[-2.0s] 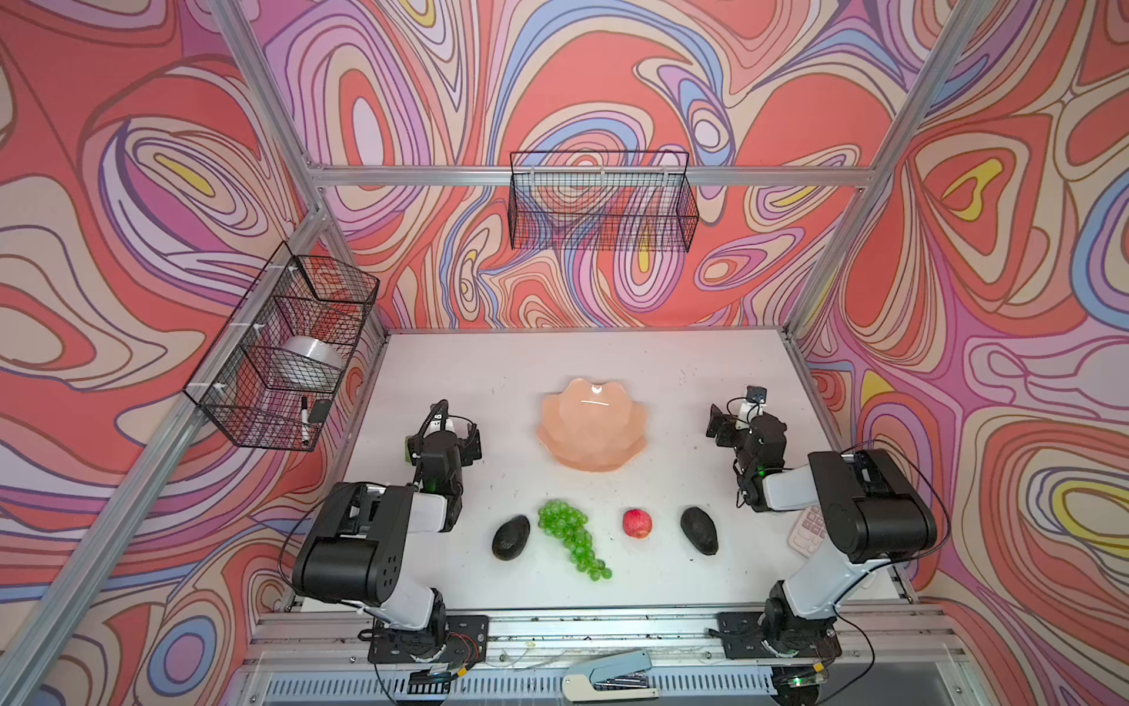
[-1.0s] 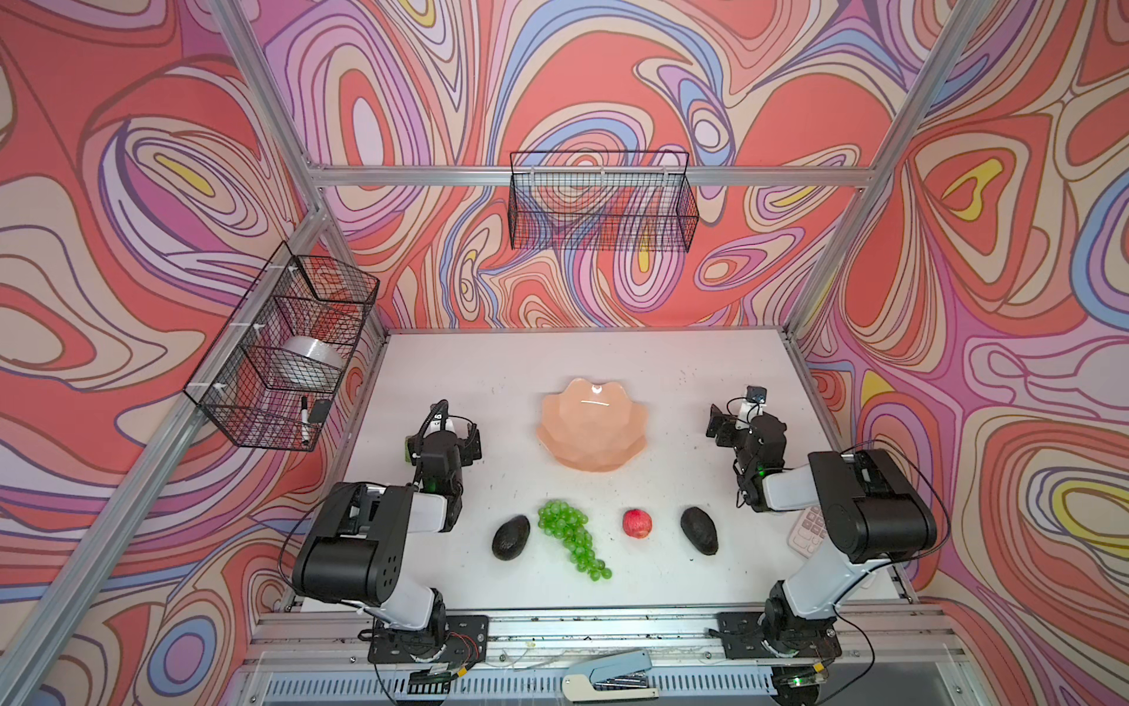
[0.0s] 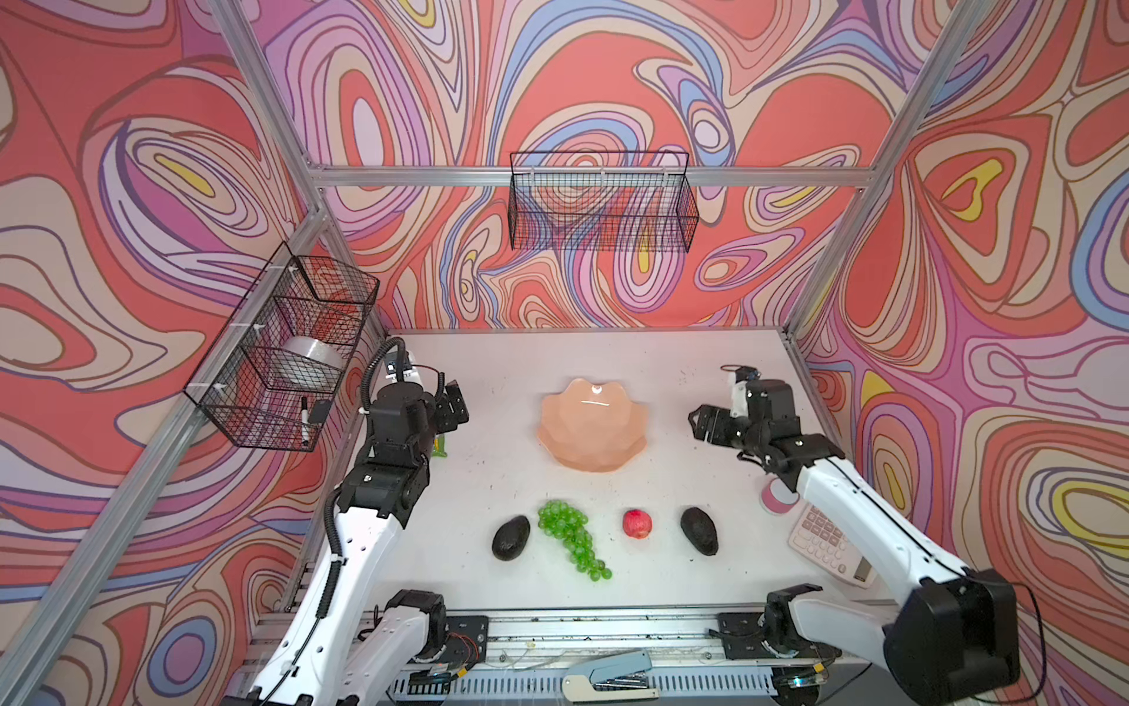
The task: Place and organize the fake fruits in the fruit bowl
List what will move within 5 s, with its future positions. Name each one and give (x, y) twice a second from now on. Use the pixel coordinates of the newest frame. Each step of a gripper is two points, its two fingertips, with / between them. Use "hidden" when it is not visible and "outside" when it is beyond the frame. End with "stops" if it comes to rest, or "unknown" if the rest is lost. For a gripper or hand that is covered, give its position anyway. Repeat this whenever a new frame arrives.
dark avocado: (699, 529) (699, 529) (699, 530) (679, 488) (636, 434) (592, 417) stops
robot's left gripper: (407, 394)/(455, 384) (420, 409)/(466, 399) (417, 411)/(465, 402) (417, 412)/(465, 402) (416, 413)/(464, 404) (415, 418)/(463, 408) (413, 418)/(461, 408) (424, 434)/(470, 423) (465, 489)/(509, 482) (482, 535)/(528, 532) (490, 542)/(529, 538)
robot's right gripper: (690, 416)/(726, 423) (673, 509)/(713, 513) (674, 524)/(713, 530) (676, 494)/(702, 497) (597, 401)/(620, 399) (571, 410)/(592, 405) (570, 416)/(590, 410) (566, 410)/(595, 403) (593, 359)/(630, 356) (609, 378)/(646, 378) (613, 373)/(650, 374)

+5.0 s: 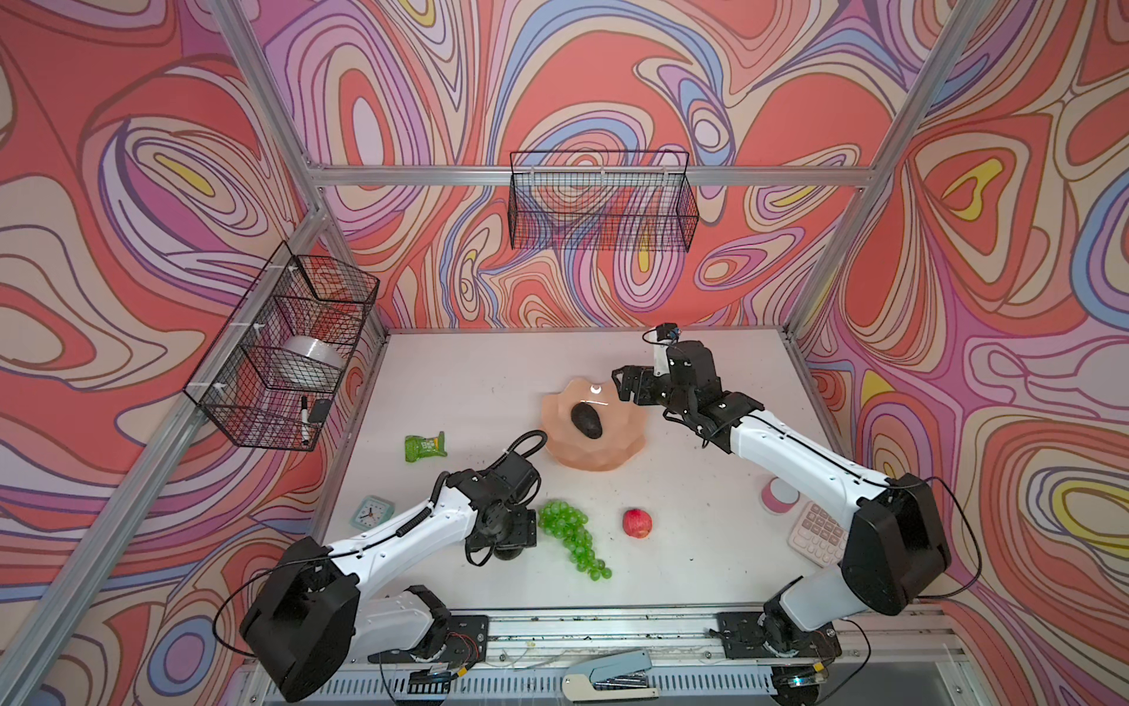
dark avocado: (510, 537) (510, 515) hidden (575, 431) stops
robot's left gripper: (488, 542)/(529, 538) (497, 514)/(523, 512) (555, 434)/(580, 433) (563, 434)/(586, 429) (564, 442)/(586, 435) (564, 440)/(593, 430) (537, 410)/(574, 395) (464, 420)/(507, 400) (455, 428)/(499, 407) (445, 436)/(490, 414) (428, 455)/(473, 430)
robot's right gripper: (613, 374)/(650, 374) (612, 374)/(648, 375) (620, 384)/(656, 387) (633, 402)/(668, 405) (637, 408)/(672, 413) (642, 421)/(677, 424) (630, 484)/(664, 481) (616, 528)/(648, 523) (626, 517)/(648, 514) (599, 406)/(620, 403) (558, 398)/(576, 392)

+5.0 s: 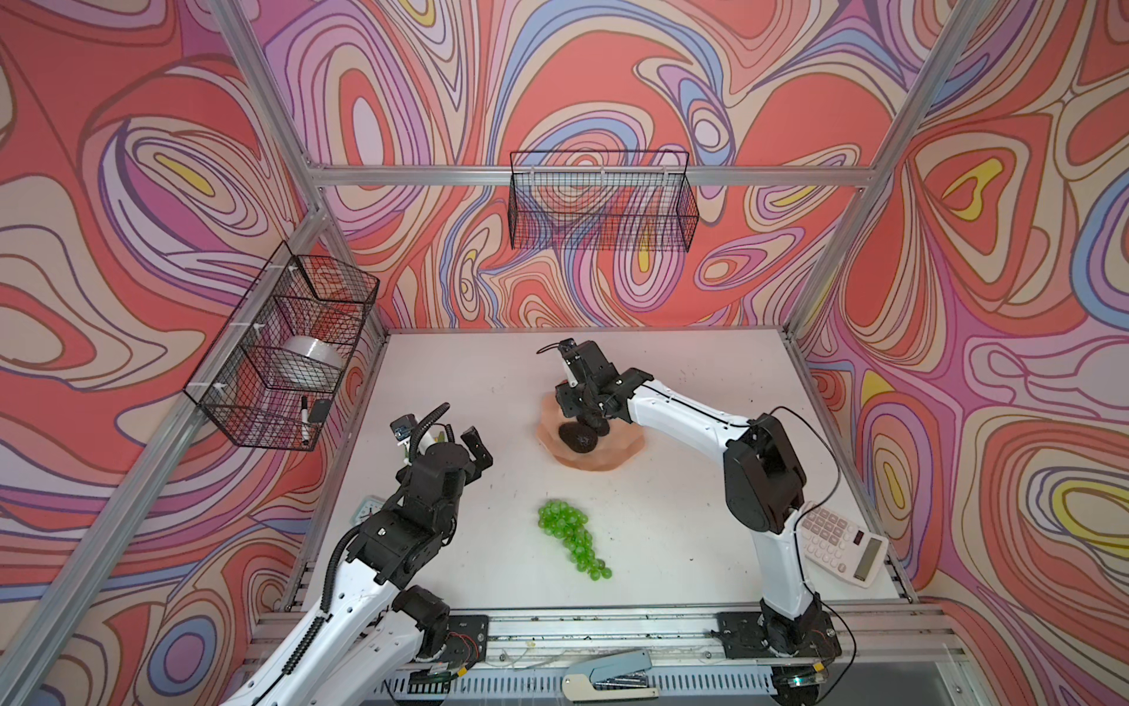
green grape bunch: (571, 535) (571, 535) (571, 535) (571, 535) (571, 535) (571, 535) (571, 535) (571, 535) (569, 532) (561, 483) (597, 429)
robot's right gripper: (558, 398)/(576, 392) (557, 411)/(575, 404) (556, 412)/(579, 403) (578, 411)/(604, 401) (561, 516)/(585, 490) (543, 524)/(566, 499) (538, 522)/(561, 497) (538, 528)/(559, 506) (543, 520)/(552, 511) (538, 478)/(546, 472) (597, 397)/(605, 397)

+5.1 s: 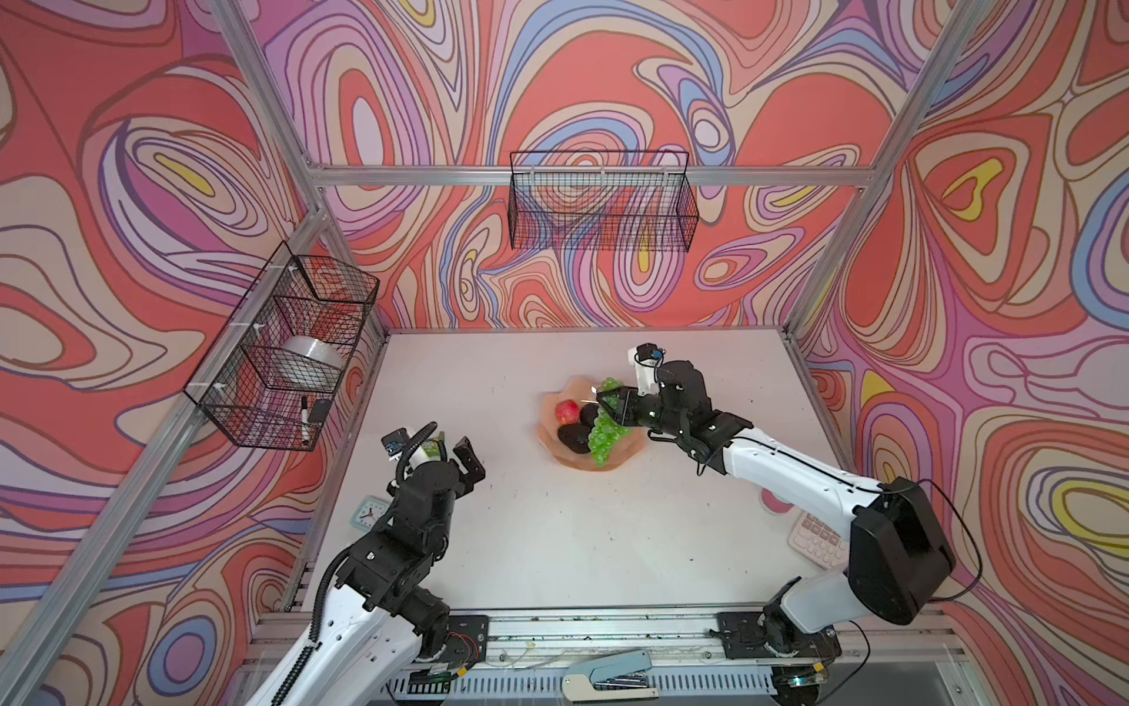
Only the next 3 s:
robot's left gripper: (420, 464)/(466, 440) (420, 464)/(466, 440) (421, 464)/(468, 441) (423, 463)/(469, 441) (421, 442)/(471, 424) (418, 450)/(465, 441) (427, 441)/(469, 436)
robot's right gripper: (598, 396)/(605, 397) (594, 406)/(601, 408) (598, 410)/(609, 413) (598, 398)/(622, 401) (634, 366)/(670, 368) (725, 413)/(767, 423) (723, 412)/(763, 420)

